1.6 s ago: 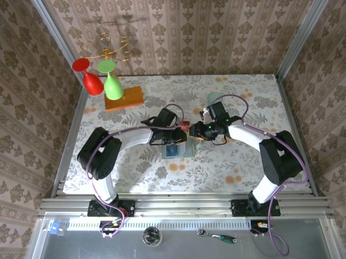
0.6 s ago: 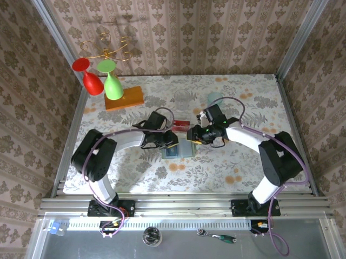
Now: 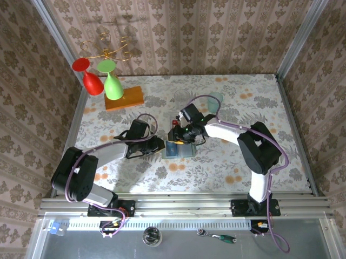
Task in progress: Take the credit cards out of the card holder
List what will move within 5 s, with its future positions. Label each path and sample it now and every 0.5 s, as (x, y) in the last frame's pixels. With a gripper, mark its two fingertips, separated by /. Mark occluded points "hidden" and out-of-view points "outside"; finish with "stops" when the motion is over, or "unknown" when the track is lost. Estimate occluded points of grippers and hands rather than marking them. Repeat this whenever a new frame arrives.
robot's right gripper: (169, 140)/(175, 141) (169, 142)/(175, 143) (170, 145)/(176, 146) (170, 145)/(176, 146) (171, 145)/(177, 146) (173, 146)/(179, 146) stops

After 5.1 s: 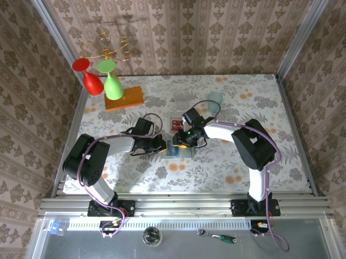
blue credit card: (173, 148) (173, 148) (172, 148) (173, 148) (174, 147) (176, 148) (179, 148) (183, 149) stops
robot's right gripper: (174, 144)/(179, 146) (174, 144)/(177, 145) (176, 145)/(177, 145) (177, 145)/(178, 145) (178, 144)/(180, 145) (178, 144)/(179, 144) (183, 144)/(184, 144) (187, 146)/(187, 146) stops

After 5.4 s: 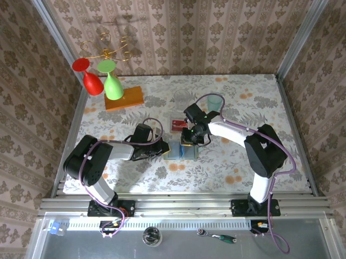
blue credit card: (183, 149) (181, 151) (183, 148) (185, 146) (185, 139) (184, 128) (183, 116) (182, 111) (182, 114) stops
robot's left gripper: (170, 149)/(170, 149) (170, 150)/(170, 149) (170, 150)/(170, 150) (170, 150)/(170, 150) (167, 151)/(169, 150) (163, 149)/(165, 148) (160, 148)/(162, 147) stops
robot's right gripper: (183, 144)/(185, 144) (181, 147)/(183, 147) (184, 147)/(185, 147) (186, 147)/(187, 147) (188, 137)/(188, 137) (186, 132)/(186, 132) (185, 115)/(185, 115) (184, 107)/(184, 106) (184, 113)/(184, 112) (181, 109)/(182, 106) (180, 115)/(181, 112)

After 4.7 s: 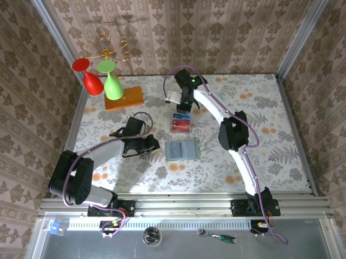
robot's left gripper: (158, 148)/(159, 147) (159, 148)/(160, 147) (162, 144)/(164, 143) (170, 147)/(171, 147) (170, 146)/(171, 146) (167, 145)/(168, 145) (167, 149)/(167, 149) stops
robot's right gripper: (180, 111)/(181, 108) (176, 117)/(179, 113) (177, 124)/(182, 122) (175, 142)/(179, 140) (173, 140)/(178, 139) (175, 143)/(179, 142) (175, 143)/(179, 142) (173, 145)/(179, 145) (171, 146)/(179, 146) (171, 147)/(178, 148) (172, 148)/(178, 149)

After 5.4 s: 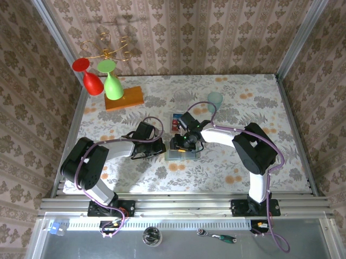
robot's left gripper: (165, 150)/(166, 150) (165, 151)/(166, 150) (166, 149)/(166, 149) (171, 144)/(172, 143) (173, 147)/(174, 146) (171, 147)/(173, 146) (174, 145)/(176, 144) (179, 144)/(181, 143) (185, 143)/(188, 142) (191, 143)/(194, 142) (185, 146)/(188, 145)
robot's right gripper: (172, 148)/(179, 149) (175, 148)/(182, 149) (176, 148)/(182, 149) (177, 148)/(182, 149) (177, 148)/(182, 149) (177, 148)/(182, 149) (178, 147)/(183, 149) (183, 140)/(188, 142) (190, 141)/(196, 143) (196, 142)/(202, 144) (193, 144)/(198, 146)

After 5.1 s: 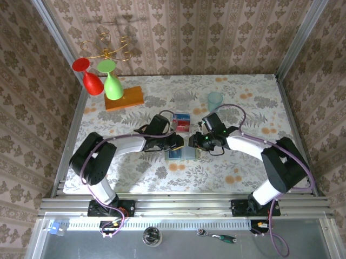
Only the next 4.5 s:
robot's left gripper: (181, 146)/(184, 144) (171, 148)/(173, 146) (169, 149)/(172, 148) stops
robot's right gripper: (189, 144)/(194, 146) (177, 149)/(182, 150) (179, 151)/(184, 152) (178, 150)/(183, 151) (176, 147)/(181, 148) (176, 147)/(181, 148) (176, 147)/(181, 148) (176, 148)/(180, 149) (175, 148)/(180, 149) (178, 148)/(183, 148)

